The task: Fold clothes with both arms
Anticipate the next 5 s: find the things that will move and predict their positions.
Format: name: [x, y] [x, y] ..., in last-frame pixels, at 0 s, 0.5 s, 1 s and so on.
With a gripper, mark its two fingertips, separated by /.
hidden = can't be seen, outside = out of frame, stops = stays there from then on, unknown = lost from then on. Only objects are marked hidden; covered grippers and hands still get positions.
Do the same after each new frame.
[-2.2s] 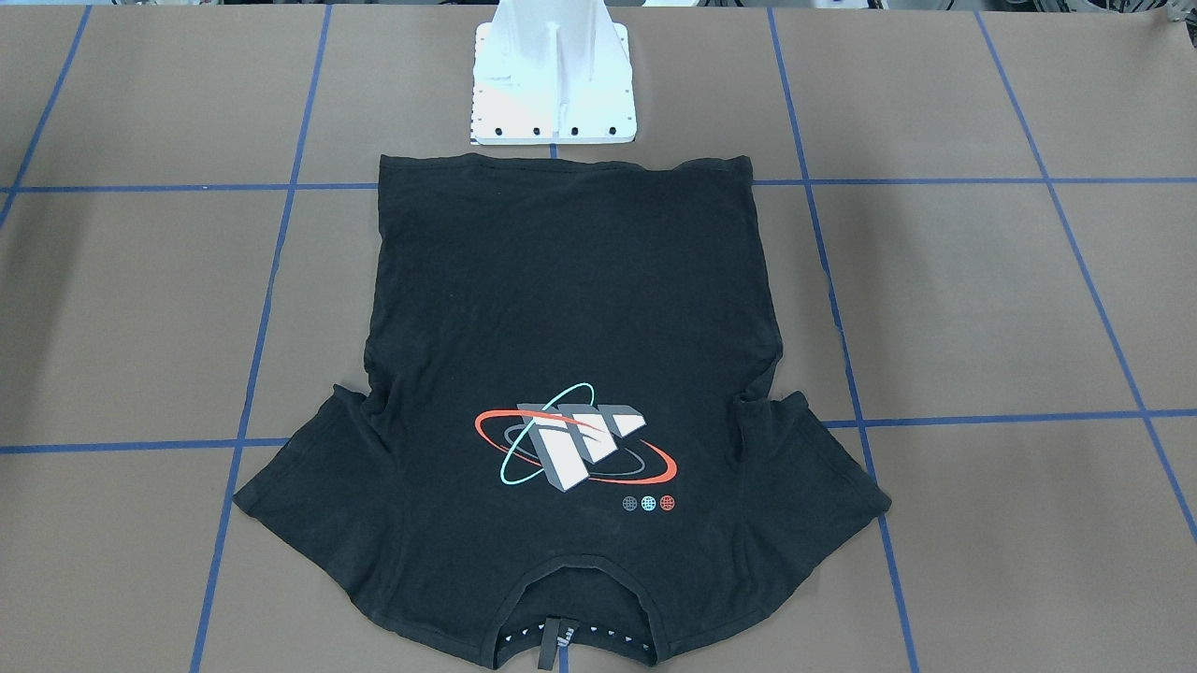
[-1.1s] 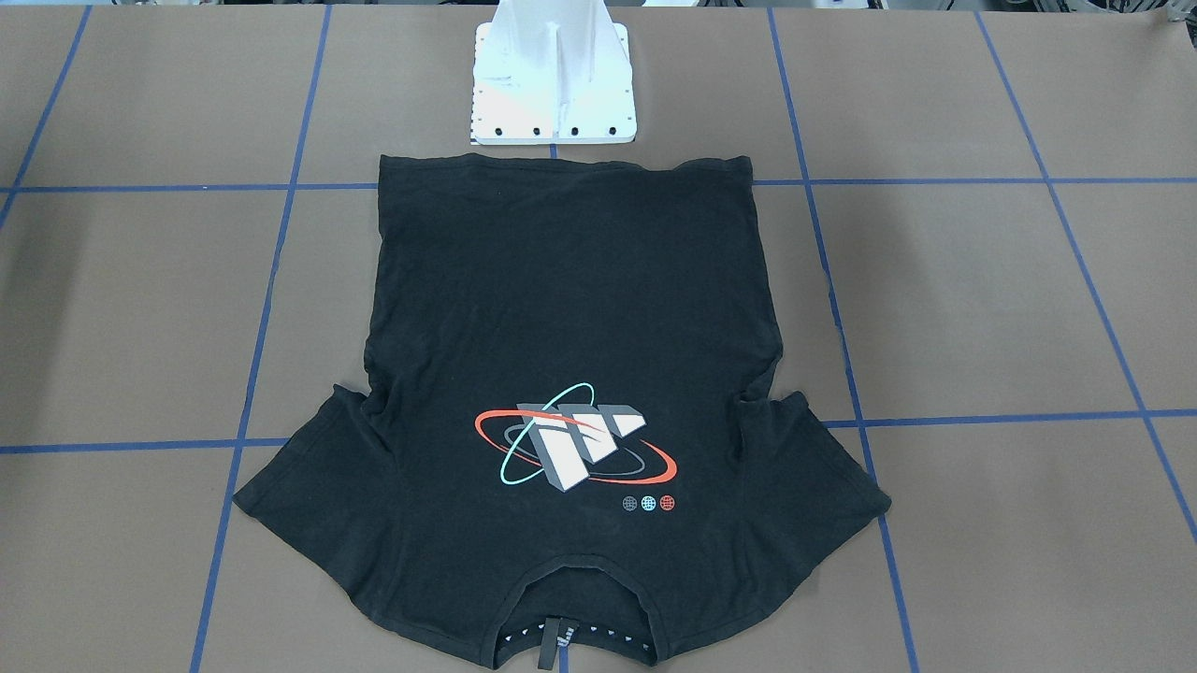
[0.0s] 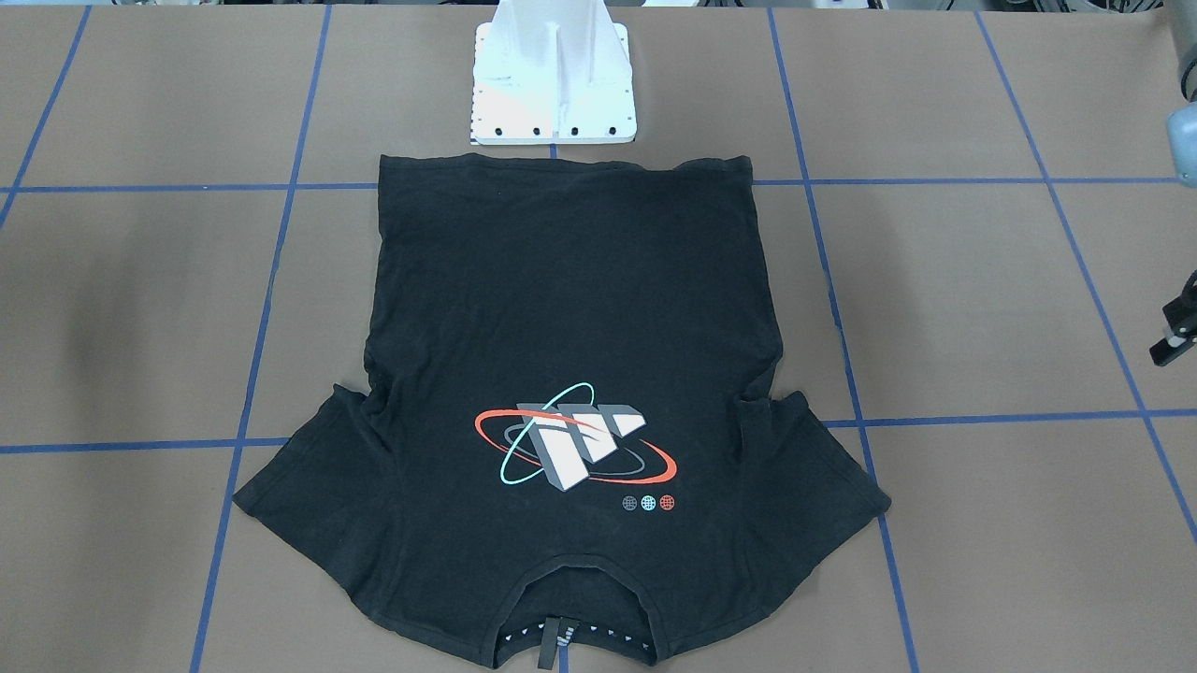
robot's left gripper: outside/[1157, 355] [1142, 423]/[1067, 402] [1117, 428]/[1046, 411] [1114, 432]/[1044, 417] stops
robot's right gripper: outside [41, 432]/outside [147, 469]/[64, 495] [223, 494]/[146, 526] [265, 493]/[198, 524] [271, 490]/[212, 516] [274, 487]/[219, 511] [276, 485]/[226, 507] [274, 486]/[234, 503] [270, 487]/[241, 500] [260, 493]/[259, 494]

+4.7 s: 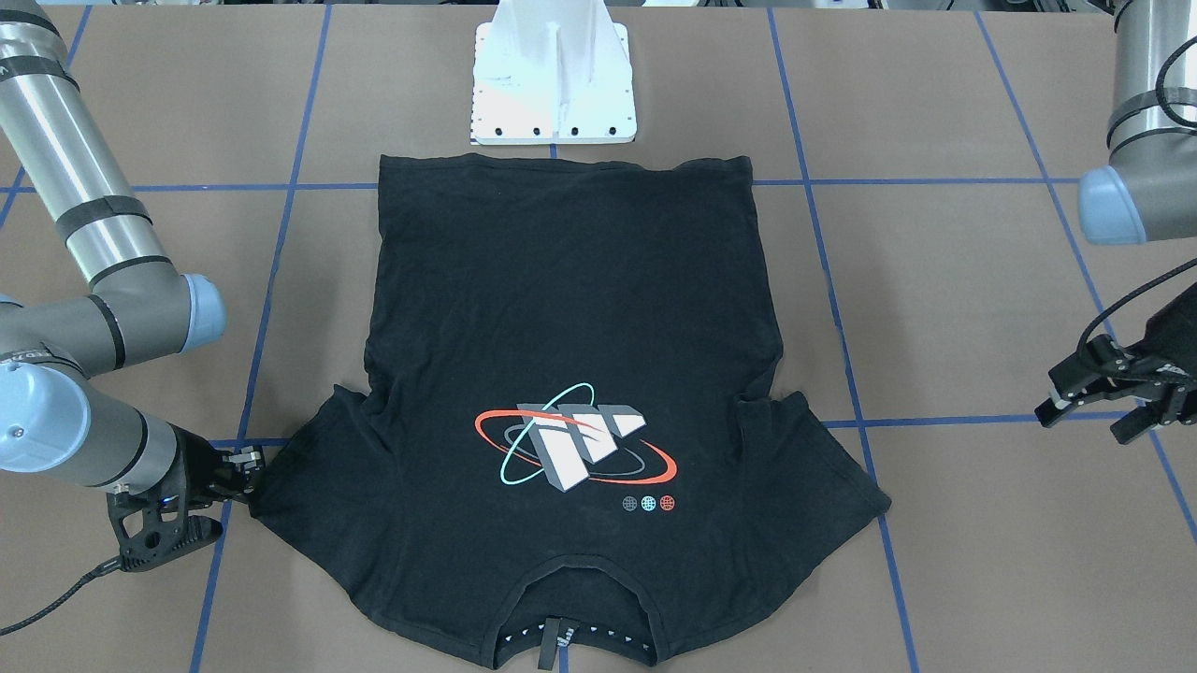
robot's left gripper: [1113, 436]/[1042, 420] [1112, 436]/[1041, 420] [1115, 436]/[1045, 421] [1117, 436]/[1046, 421] [1118, 436]/[1047, 421] [1119, 436]/[1049, 421] [1120, 437]/[1050, 422] [1120, 437]/[1050, 422] [1112, 458]/[1042, 445] [1006, 504]/[940, 498] [930, 521]/[867, 518]
robot's right gripper: [262, 492]/[251, 496] [270, 492]/[269, 492] [311, 487]/[310, 488] [405, 466]/[404, 467] [475, 495]/[474, 496] [493, 521]/[492, 521] [519, 508]/[518, 508] [543, 500]/[501, 516] [572, 487]/[492, 510] [555, 464]/[474, 486] [556, 461]/[476, 481]

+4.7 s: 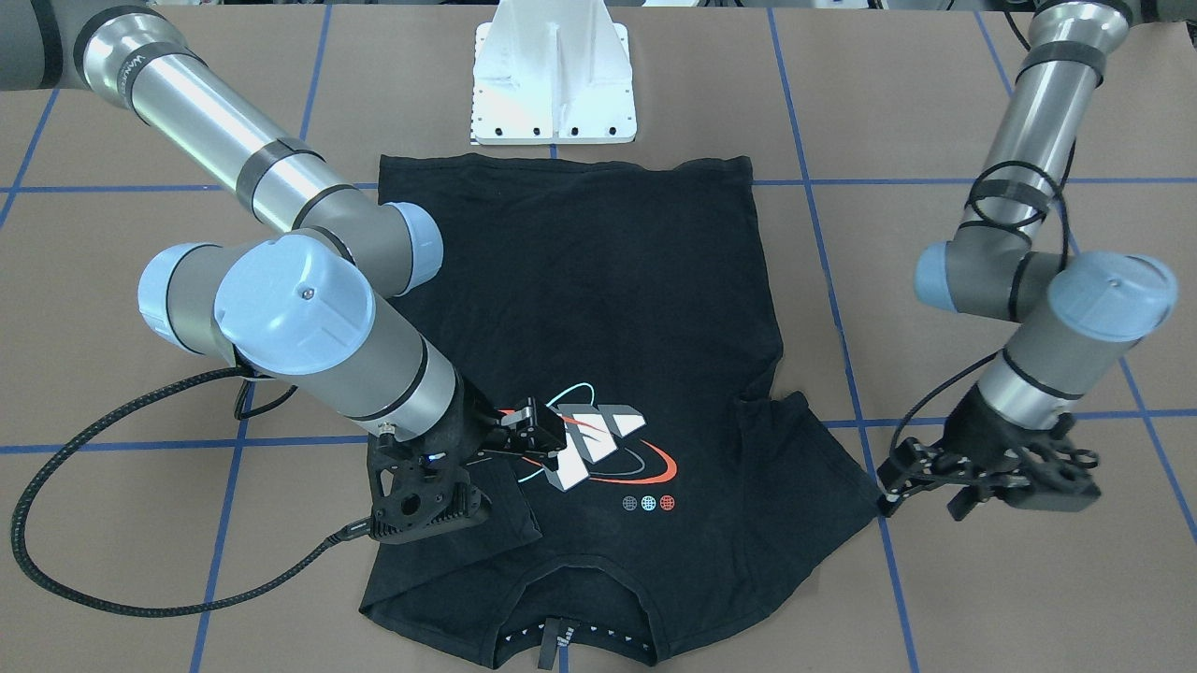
robot's left gripper: [958, 513]/[893, 509] [924, 521]/[863, 517] [917, 516]/[858, 512] [908, 515]/[856, 511] [900, 511]/[854, 508] [899, 511]/[857, 508] [894, 511]/[860, 509] [890, 511]/[861, 509] [878, 511]/[871, 511] [873, 510]/[873, 510] [854, 498]/[854, 498]

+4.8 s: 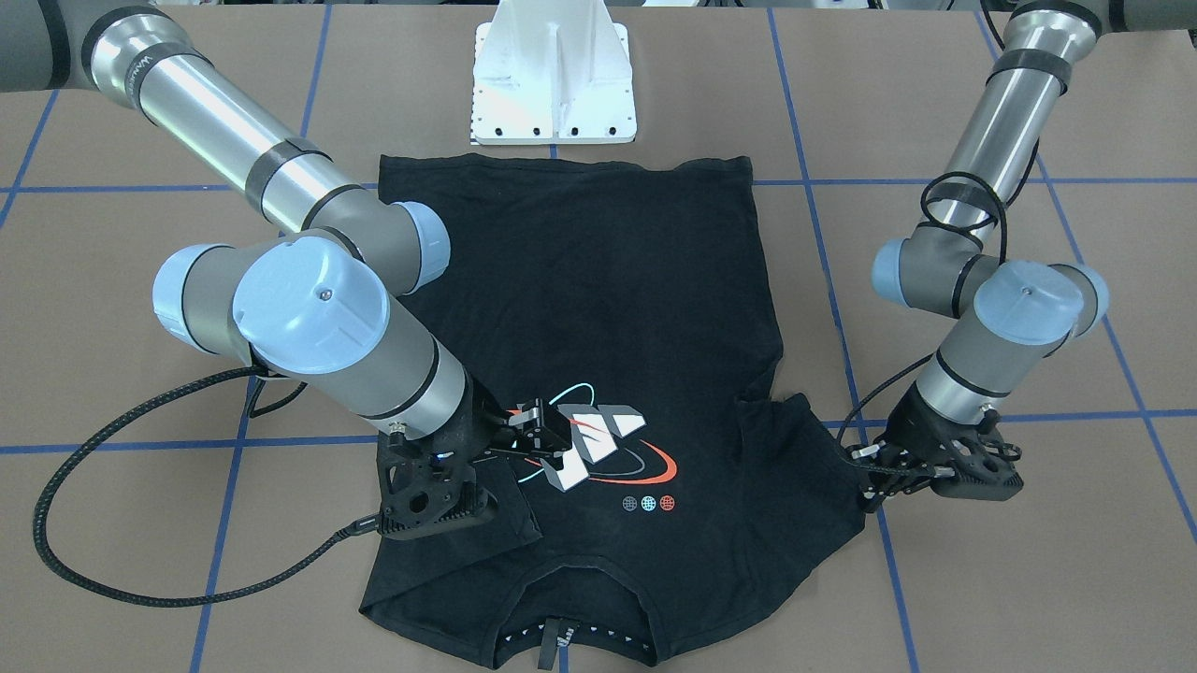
robot's left gripper: [861, 505]/[861, 505] [814, 478]/[814, 478] [714, 491]/[713, 491] [670, 512]/[669, 513] [656, 517]/[656, 517] [650, 525]/[650, 525] [640, 537]/[640, 537] [637, 544]/[636, 544] [650, 532]/[605, 540] [677, 475]/[616, 481] [761, 392]/[705, 393]
robot's right gripper: [558, 461]/[479, 480] [556, 461]/[477, 480] [555, 462]/[476, 481] [551, 465]/[471, 485] [505, 472]/[427, 492] [439, 480]/[363, 503] [414, 485]/[338, 508] [409, 487]/[333, 509] [411, 484]/[336, 507] [406, 458]/[334, 476] [369, 420]/[303, 429]

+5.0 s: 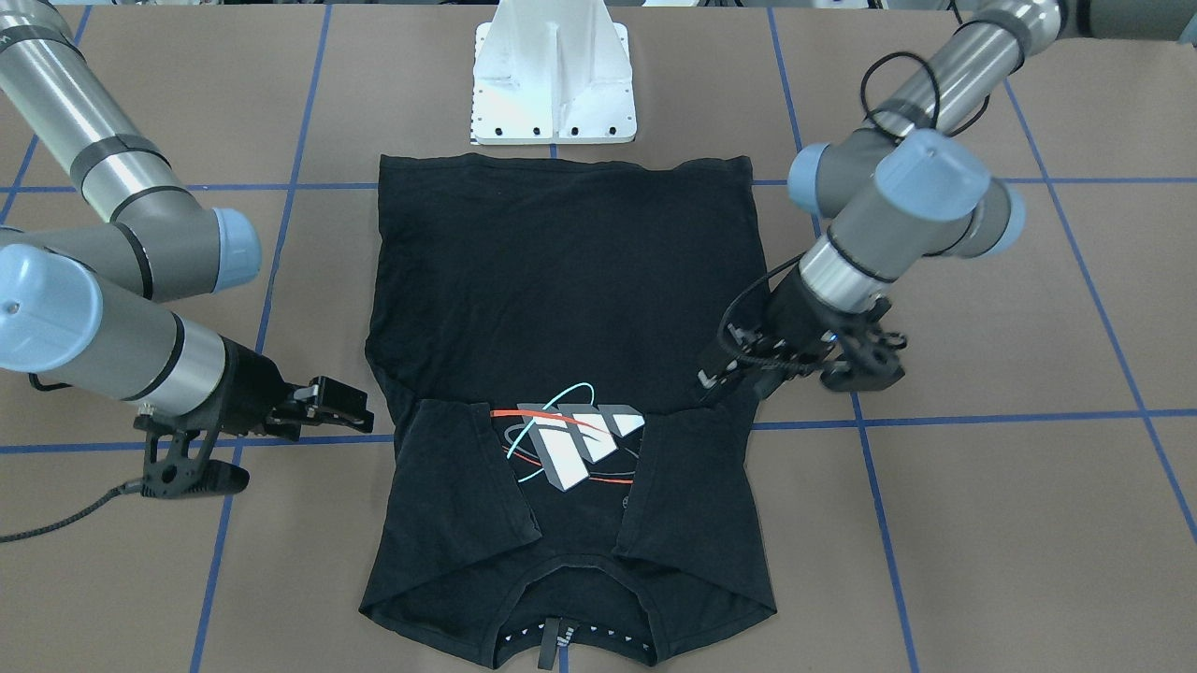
robot's left gripper: [758, 394]/[702, 396] [825, 322]/[769, 318] [840, 312]/[783, 305] [838, 307]/[781, 298] [840, 302]/[783, 292] [844, 304]/[786, 294] stops
robot's right gripper: [370, 422]/[303, 431] [357, 346]/[296, 354] [388, 247]/[333, 252] [409, 197]/[355, 201] [418, 175]/[364, 179] [414, 172]/[364, 174] [414, 165]/[374, 168] [410, 164]/[377, 166] [404, 165]/[375, 167] stops

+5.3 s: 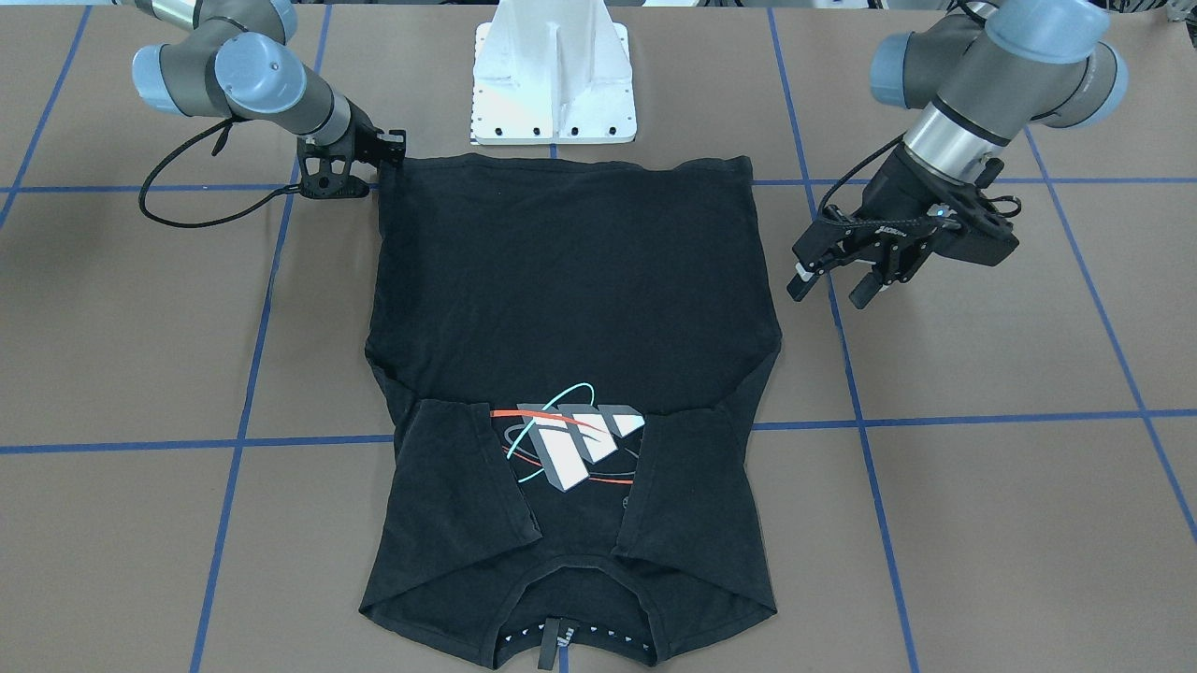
robot's left gripper: [852, 306]/[795, 298] [852, 307]/[795, 299] [856, 306]/[799, 299] [866, 292]/[811, 288] [827, 234]/[774, 229] [777, 196]/[728, 196] [756, 174]/[708, 176] [755, 167]/[708, 170] stops

